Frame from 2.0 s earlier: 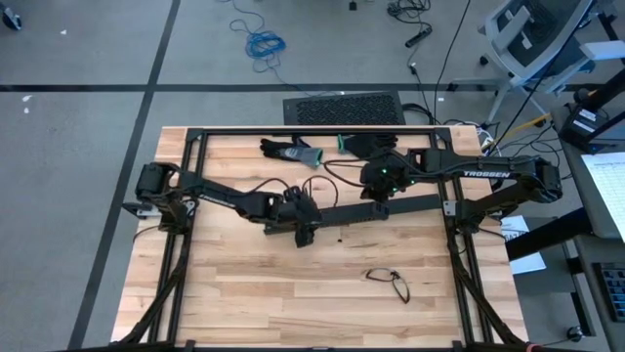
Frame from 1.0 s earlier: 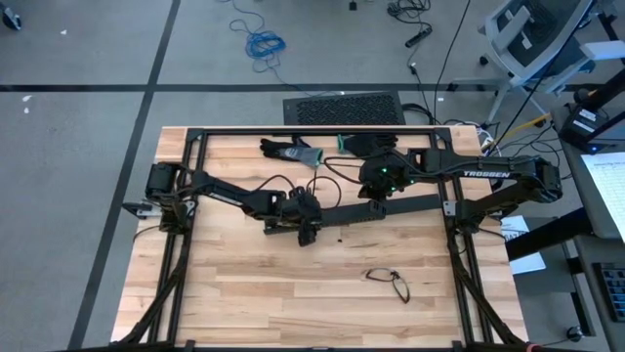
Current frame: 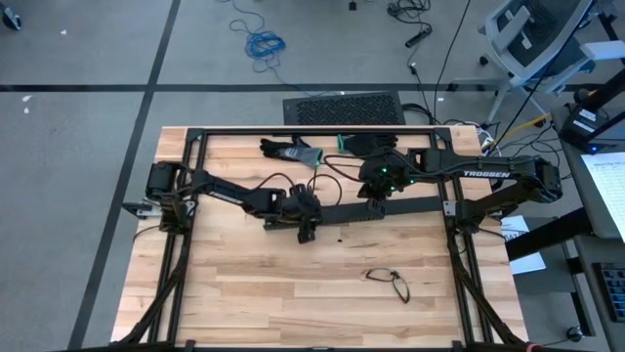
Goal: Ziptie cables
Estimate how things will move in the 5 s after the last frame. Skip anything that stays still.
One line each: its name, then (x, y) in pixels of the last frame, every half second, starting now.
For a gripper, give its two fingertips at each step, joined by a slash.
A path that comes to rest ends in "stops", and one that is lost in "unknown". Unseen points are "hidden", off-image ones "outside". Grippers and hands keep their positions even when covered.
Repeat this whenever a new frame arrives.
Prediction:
robot's right gripper: (358, 195)/(358, 195) (358, 195)/(358, 195) (357, 194)/(357, 194) (354, 214)/(354, 214) (344, 214)/(344, 214) (335, 215)/(335, 215) (344, 210)/(344, 210) (330, 213)/(330, 213) (327, 211)/(327, 211) (331, 212)/(331, 212) (335, 205)/(335, 205)

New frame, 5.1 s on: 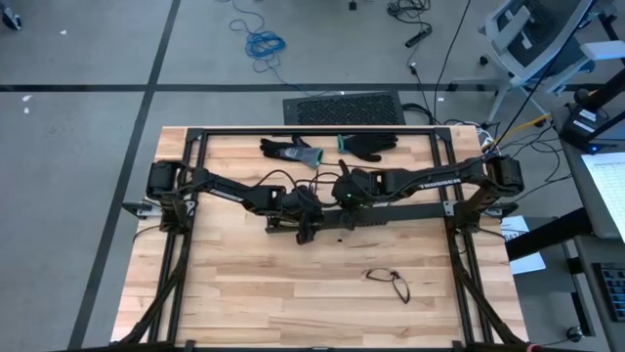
robot's right gripper: (338, 203)/(338, 203) (351, 198)/(351, 198) (352, 198)/(352, 198) (352, 198)/(352, 198) (352, 198)/(352, 198) (347, 198)/(347, 198) (354, 209)/(354, 209) (355, 215)/(355, 215) (359, 215)/(359, 215) (338, 220)/(338, 220) (334, 219)/(334, 219)

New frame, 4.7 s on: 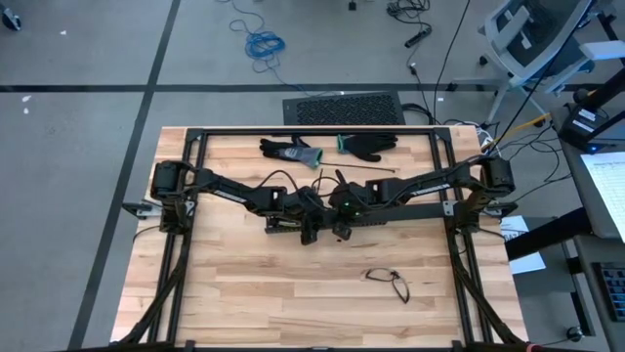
robot's left gripper: (323, 212)/(325, 226) (323, 213)/(324, 227) (326, 207)/(329, 226) (313, 208)/(311, 230) (303, 210)/(304, 231) stops
robot's right gripper: (336, 220)/(336, 220) (334, 219)/(334, 219) (335, 219)/(335, 219) (335, 219)/(335, 219) (335, 219)/(335, 219) (335, 219)/(335, 219) (334, 217)/(334, 217) (349, 214)/(349, 214) (355, 218)/(355, 218) (335, 220)/(335, 220) (333, 219)/(333, 219)

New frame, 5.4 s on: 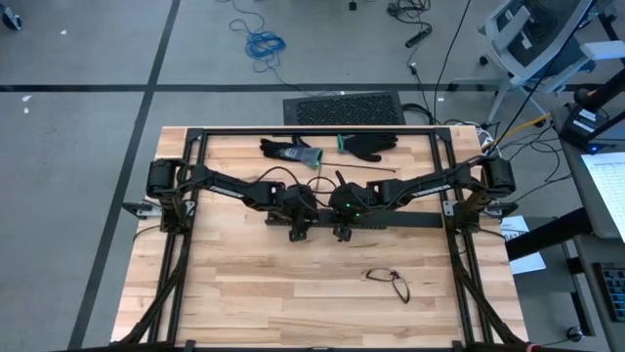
robot's right gripper: (333, 218)/(333, 218) (339, 217)/(339, 217) (341, 215)/(341, 215) (341, 215)/(341, 214) (341, 214)/(341, 214) (341, 214)/(341, 214) (341, 214)/(341, 214) (341, 214)/(341, 214) (345, 213)/(345, 213) (353, 214)/(353, 214) (340, 216)/(340, 216)

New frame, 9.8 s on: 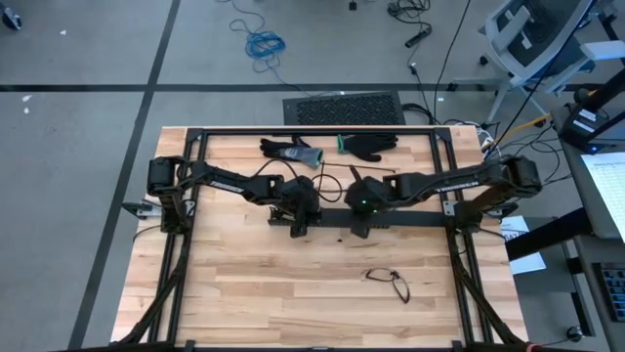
looped black cable: (325, 190) (324, 189) (324, 189) (323, 189) (322, 188) (321, 187) (319, 186) (319, 192) (318, 192) (314, 195) (313, 196)
robot's left gripper: (315, 210)/(315, 223) (315, 210)/(315, 223) (315, 210)/(315, 222) (316, 209)/(316, 221) (318, 206)/(320, 223) (307, 205)/(307, 226) (305, 204)/(308, 225) (307, 207)/(309, 229) (304, 209)/(306, 226) (302, 211)/(303, 228) (300, 212)/(301, 228)
robot's right gripper: (346, 212)/(346, 212) (362, 214)/(362, 214) (343, 217)/(343, 217) (338, 215)/(338, 215) stops

